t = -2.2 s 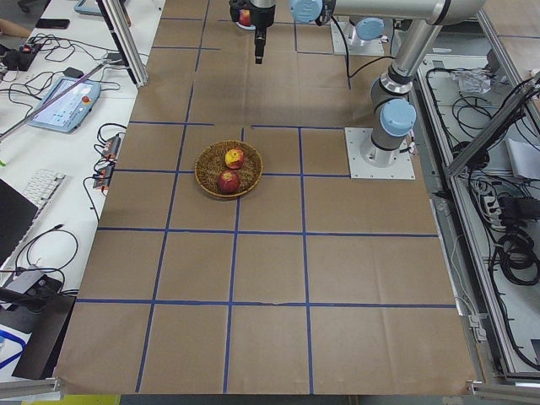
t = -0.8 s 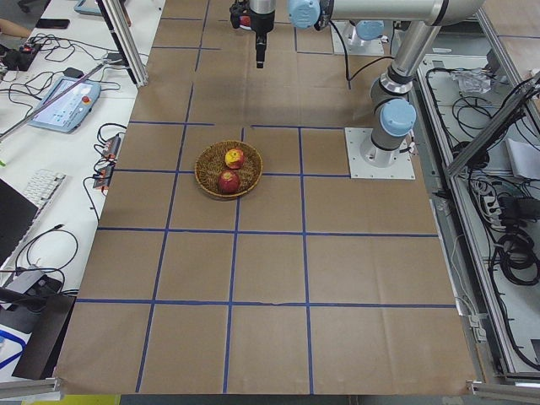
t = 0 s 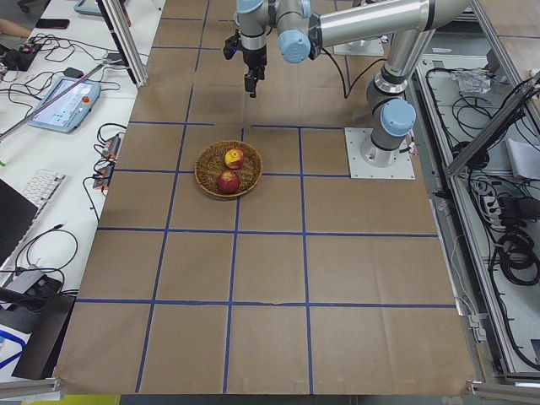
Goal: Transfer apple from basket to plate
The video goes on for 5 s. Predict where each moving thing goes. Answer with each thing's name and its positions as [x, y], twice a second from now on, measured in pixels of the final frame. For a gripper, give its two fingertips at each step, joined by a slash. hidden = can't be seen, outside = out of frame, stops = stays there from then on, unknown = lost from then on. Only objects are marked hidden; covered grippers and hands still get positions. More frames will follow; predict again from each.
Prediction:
yellow-red apple: [235, 159] [235, 159] [235, 159] [235, 159] [235, 159] [234, 153] [234, 147] [234, 128] [234, 88] [237, 77] [241, 77]
right gripper: [253, 97]/[248, 90] [242, 117]/[245, 110] [231, 138]/[242, 130] [221, 158]/[240, 150] [222, 162]/[241, 154] [224, 158]/[240, 149] [225, 152]/[239, 144] [227, 134]/[237, 125] [232, 95]/[234, 84] [235, 84]/[237, 73] [238, 83]/[240, 72]

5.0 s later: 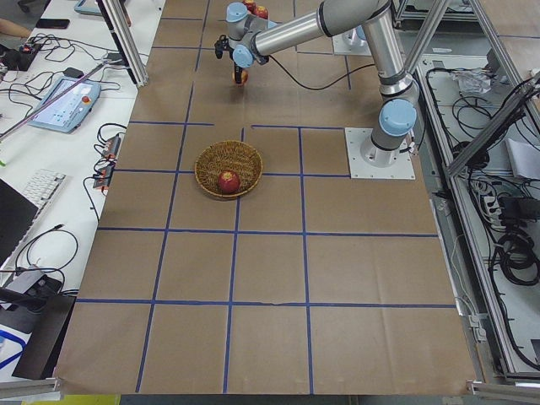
yellow-red apple: [240, 77] [241, 78] [242, 79] [242, 79] [242, 79] [242, 79] [242, 79] [242, 79] [242, 78] [240, 70] [231, 26]
right gripper: [238, 84]/[240, 73] [238, 80]/[240, 70] [237, 77]/[239, 68] [241, 74]/[241, 65] [248, 71]/[246, 62] [254, 71]/[252, 62] [257, 70]/[256, 62] stops
left gripper: outside outside outside outside outside [240, 49]/[240, 40] [240, 64]/[240, 55] [239, 85]/[240, 74] [239, 87]/[240, 76] [237, 78]/[239, 67] [229, 34]/[230, 24]

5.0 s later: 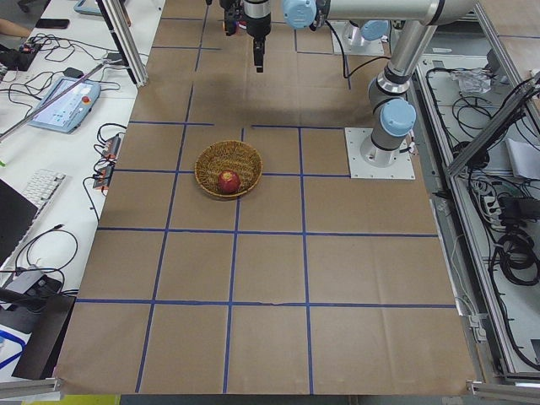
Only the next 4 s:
yellow-red apple: [231, 27] [233, 5] hidden hidden hidden hidden hidden hidden hidden
left gripper: [229, 35]/[230, 25] [230, 13]/[232, 4] outside outside outside outside outside outside outside

